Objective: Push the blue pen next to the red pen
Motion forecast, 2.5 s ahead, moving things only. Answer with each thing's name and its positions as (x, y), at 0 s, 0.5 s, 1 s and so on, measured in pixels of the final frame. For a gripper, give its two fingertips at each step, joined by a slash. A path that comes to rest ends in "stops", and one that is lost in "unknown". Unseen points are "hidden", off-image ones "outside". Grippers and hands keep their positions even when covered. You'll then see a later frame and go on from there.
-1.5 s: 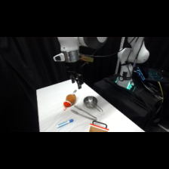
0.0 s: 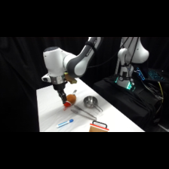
blue and white marker pen: (65, 123) (65, 123) (65, 123) (65, 125) (66, 128) hidden
black robot gripper: (65, 103)/(64, 102) (64, 110)/(63, 109) (65, 116)/(64, 115) (67, 122)/(66, 121) (68, 125)/(67, 124) outside

